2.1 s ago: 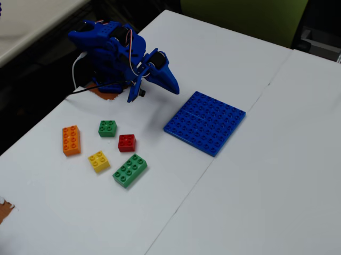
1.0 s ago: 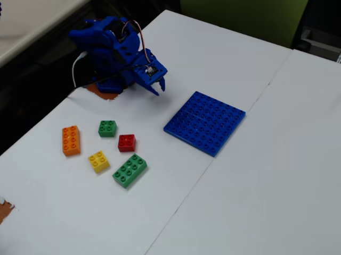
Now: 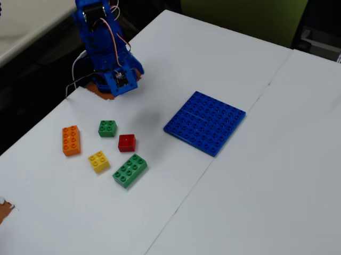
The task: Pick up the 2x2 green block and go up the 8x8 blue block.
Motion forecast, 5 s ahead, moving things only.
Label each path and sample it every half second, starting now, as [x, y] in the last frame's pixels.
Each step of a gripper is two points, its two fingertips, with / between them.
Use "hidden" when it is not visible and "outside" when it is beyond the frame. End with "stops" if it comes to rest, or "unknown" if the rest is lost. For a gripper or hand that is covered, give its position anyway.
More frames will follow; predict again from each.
2x2 green block: [108, 129] [108, 129] [108, 129] [108, 129] [107, 128] [109, 118] [140, 107] [172, 96] [204, 85] [202, 87] [201, 87]
gripper: [117, 87]/[137, 81] [97, 104]/[117, 99] [95, 126]/[116, 122] [100, 131]/[118, 127] [103, 131]/[115, 129] [105, 122]/[115, 120] [131, 85]/[140, 80] [183, 71]/[190, 65] [197, 93]/[204, 86] [195, 95]/[202, 88] [193, 96]/[201, 90]

